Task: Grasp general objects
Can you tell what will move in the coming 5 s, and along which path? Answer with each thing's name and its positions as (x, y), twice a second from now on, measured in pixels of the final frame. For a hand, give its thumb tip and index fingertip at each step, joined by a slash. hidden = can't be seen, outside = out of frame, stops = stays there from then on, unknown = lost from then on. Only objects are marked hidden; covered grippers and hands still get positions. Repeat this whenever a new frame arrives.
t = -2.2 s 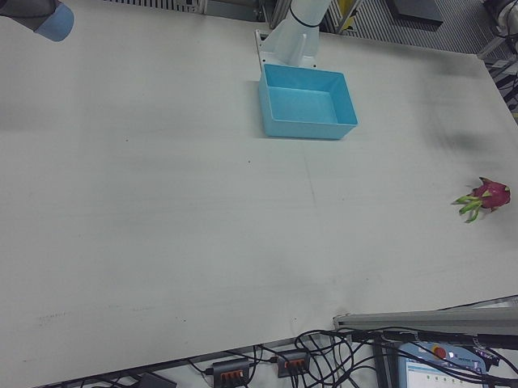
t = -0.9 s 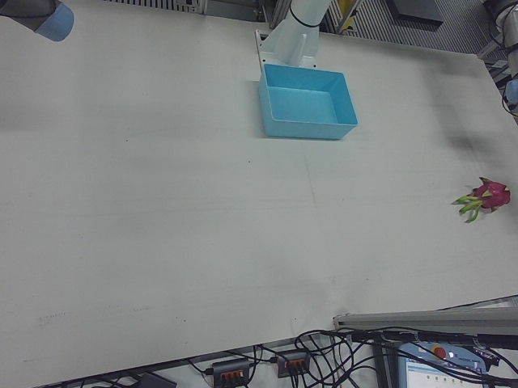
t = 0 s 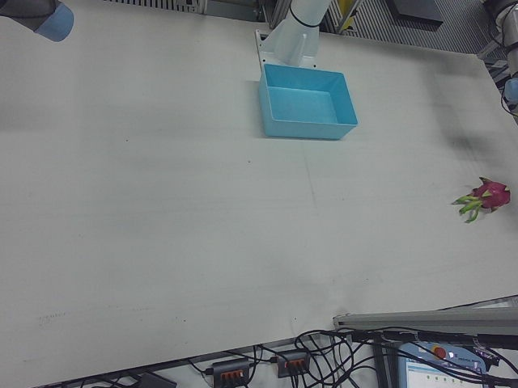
five-fingered robot hand: outside outside (506, 176)/(516, 209) (494, 177)/(510, 211) (480, 179)/(500, 213) (482, 180)/(499, 213) (483, 182)/(499, 213) (486, 182)/(497, 211) (488, 183)/(495, 209) (491, 183)/(493, 206) (492, 183)/(494, 200)

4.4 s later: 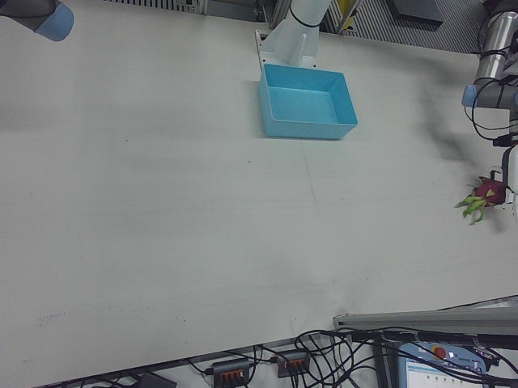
dragon fruit: (487, 196) (485, 193) (483, 190) (482, 188) (482, 188) (482, 188) (482, 188) (482, 188) (483, 187) (480, 183) (473, 177)
five-fingered robot hand: (490, 183)/(493, 207) (491, 183)/(494, 201) (492, 183)/(495, 196) (493, 183)/(496, 192) (491, 183)/(498, 202) (489, 182)/(499, 212) (488, 182)/(497, 216) (490, 183)/(489, 211) (491, 183)/(489, 204) (489, 180)/(486, 197) (482, 174)/(477, 192)

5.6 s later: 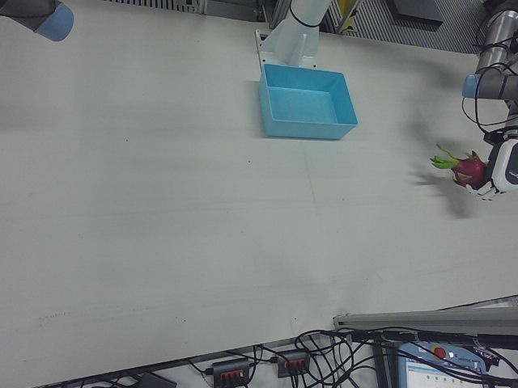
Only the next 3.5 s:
dragon fruit: (465, 170) (451, 151) (425, 129) (388, 104) (358, 82) (330, 61) (332, 60) (338, 62)
five-fingered robot hand: (473, 167)/(467, 185) (458, 148)/(450, 167) (432, 127)/(420, 144) (394, 103)/(379, 118) (363, 83)/(346, 95) (332, 63)/(314, 72) (335, 64)/(316, 74) (341, 67)/(322, 78)

